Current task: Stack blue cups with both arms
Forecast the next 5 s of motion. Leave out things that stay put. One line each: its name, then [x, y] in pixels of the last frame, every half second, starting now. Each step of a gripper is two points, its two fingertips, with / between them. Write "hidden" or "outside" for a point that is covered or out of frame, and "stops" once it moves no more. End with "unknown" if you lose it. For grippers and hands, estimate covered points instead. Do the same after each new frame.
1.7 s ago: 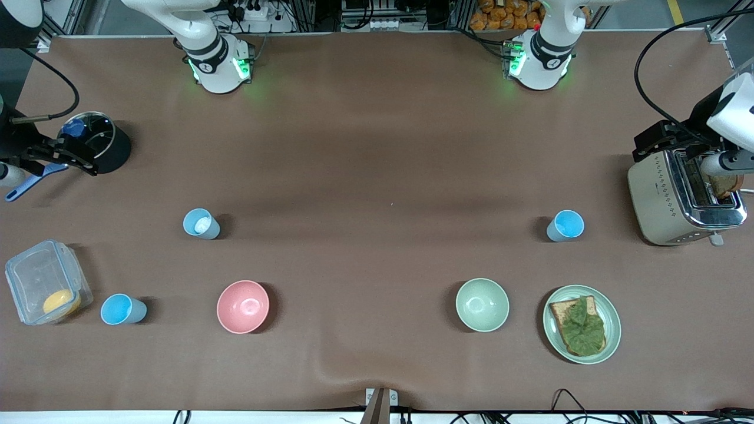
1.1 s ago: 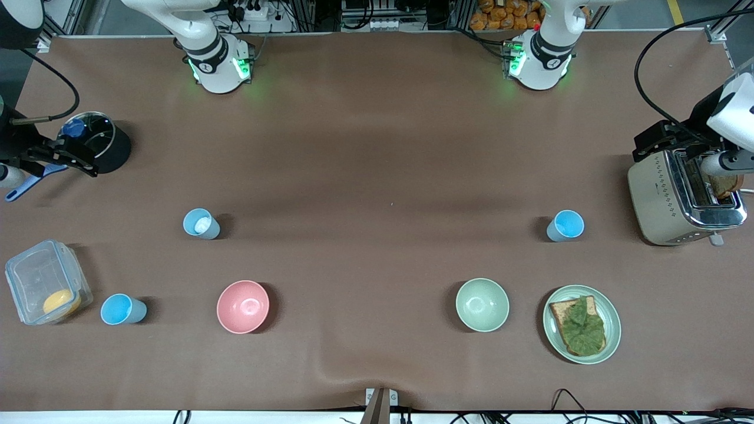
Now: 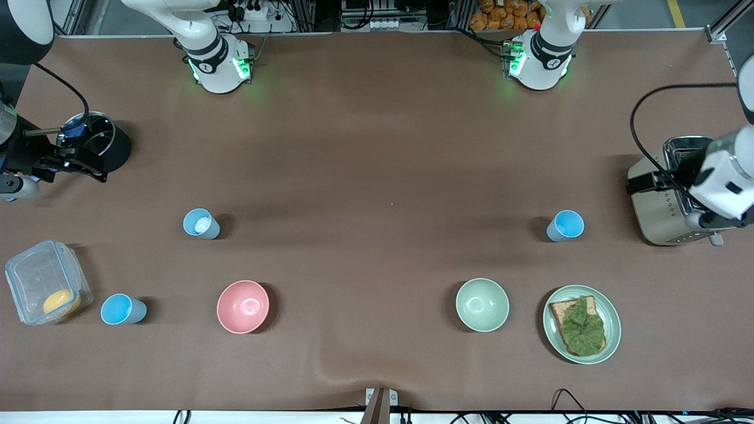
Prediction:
pale blue cup: [201, 224] [201, 224] [201, 224] [201, 224] [201, 224] [201, 224] [200, 226] [198, 229] [196, 232] [229, 229] [278, 223]
bright blue cup: [565, 226] [565, 226] [565, 226] [565, 226] [565, 226] [565, 226] [566, 227] [566, 227] [567, 228] [575, 231] [587, 235]
robot's left gripper: [630, 191]/[673, 185] [635, 204]/[673, 195] [643, 220]/[678, 210] [621, 241]/[654, 232] [587, 236]/[618, 229] [569, 232]/[601, 228] [564, 229]/[593, 226] [571, 229]/[580, 227] [575, 229]/[576, 228] [584, 230]/[585, 229] [602, 234]/[603, 233]
robot's right gripper: [55, 178]/[103, 177] [55, 178]/[103, 178] [58, 182]/[106, 182] [104, 205]/[142, 205] [143, 226]/[176, 228] [168, 229]/[198, 229] [178, 227]/[201, 226] [191, 230]/[192, 230] [186, 237]/[187, 237] [201, 234]/[203, 234] [262, 222]/[263, 222]

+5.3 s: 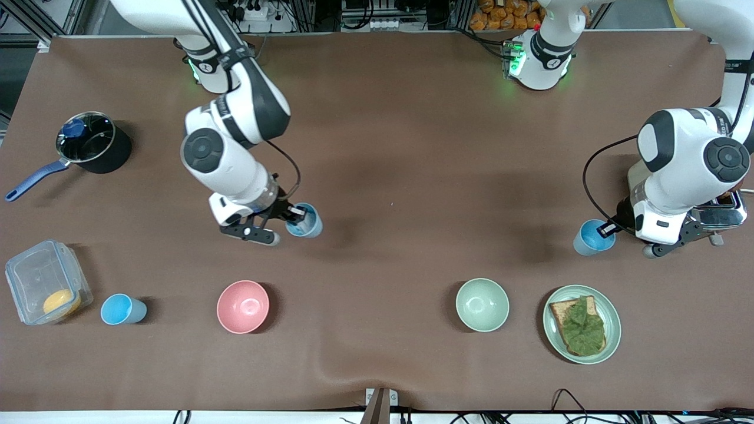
pale blue cup: [304, 220] [325, 221] [347, 223] [368, 224] [372, 227] stops
bright blue cup: [594, 237] [586, 237] [578, 238] [570, 239] [521, 226] [469, 212] [420, 209] [374, 214] [374, 219] [377, 227] [377, 227]
robot's left gripper: [602, 234]/[603, 233] [601, 234]/[602, 234] [599, 236]/[601, 235] [579, 233]/[580, 232] [542, 227]/[543, 226] [488, 209]/[489, 209] [412, 201]/[413, 200] [383, 207]/[384, 206] [383, 213]/[384, 212] [380, 218]/[388, 210] [391, 223]/[416, 198]
robot's right gripper: [294, 221]/[295, 221] [318, 222]/[319, 222] [342, 212]/[343, 212] [359, 222]/[360, 223] [362, 228]/[373, 231] [313, 219]/[346, 229] [207, 220]/[246, 225] [131, 227]/[171, 226] [86, 222]/[127, 217] [37, 205]/[79, 199] [33, 192]/[75, 187]

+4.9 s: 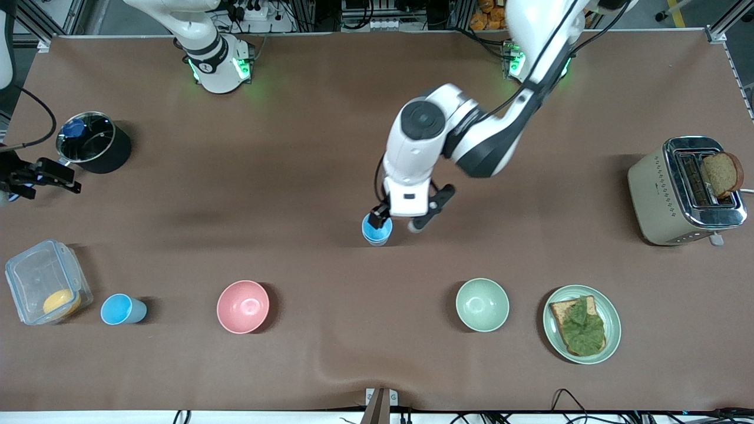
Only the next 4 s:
robot's left gripper: [380, 224]/[401, 203] [471, 224]/[503, 201] [565, 222]/[605, 205] [628, 175]/[678, 165] [636, 143]/[690, 143] [653, 135]/[707, 137] stops
robot's right gripper: [35, 195]/[78, 189] [26, 184]/[70, 179] [23, 175]/[66, 170] stops

